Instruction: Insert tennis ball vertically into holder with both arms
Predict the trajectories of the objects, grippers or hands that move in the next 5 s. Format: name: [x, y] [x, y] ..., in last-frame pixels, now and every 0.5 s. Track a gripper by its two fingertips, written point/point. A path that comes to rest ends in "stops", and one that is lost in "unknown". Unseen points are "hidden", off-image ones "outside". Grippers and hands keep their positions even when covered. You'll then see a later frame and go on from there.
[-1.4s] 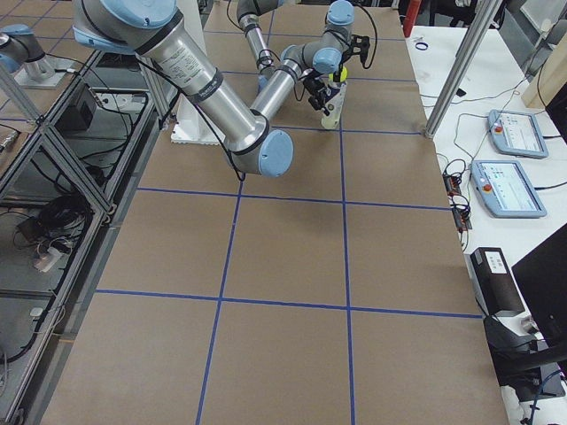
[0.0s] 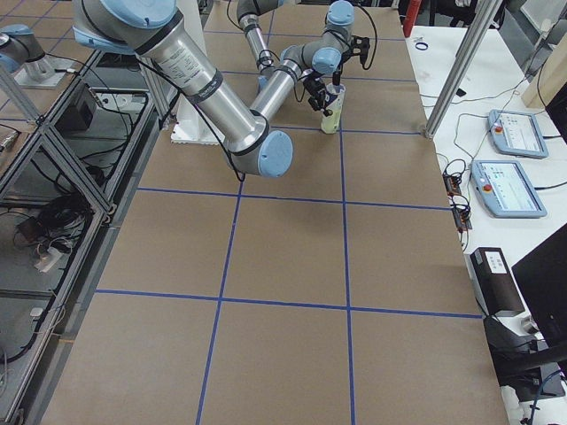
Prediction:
robot's left gripper: [339, 108]/[326, 117] [338, 109]/[325, 118] [337, 110]/[324, 118] [336, 107]/[323, 115] [334, 103]/[321, 112] [328, 97]/[315, 105] [328, 76]/[315, 84] [341, 56]/[333, 70] [347, 34]/[343, 47] outside/[342, 10] outside
robot's right gripper: [339, 64]/[337, 84] [341, 61]/[339, 82] [343, 60]/[340, 80] [344, 60]/[340, 80] [348, 55]/[344, 76] [353, 61]/[349, 83] [362, 91]/[361, 114] [363, 141]/[366, 165] [351, 202]/[358, 227] [342, 239]/[348, 267] [319, 265]/[324, 296]

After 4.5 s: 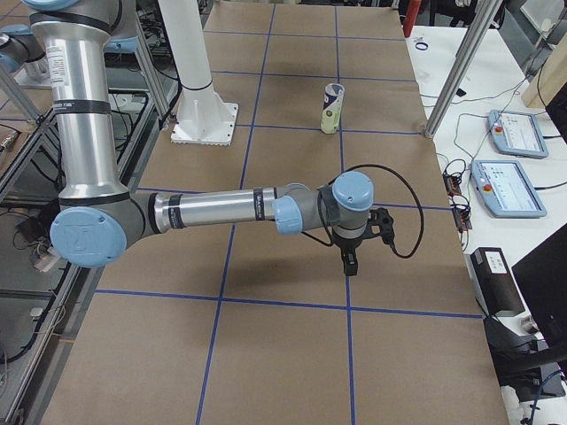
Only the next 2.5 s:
robot's left gripper: outside/[342, 8] outside outside outside outside outside
robot's right gripper: [342, 241]/[347, 269] [318, 265]/[323, 296] [312, 262]/[315, 293] [312, 257]/[313, 287] [308, 257]/[306, 288] [301, 261]/[300, 292]

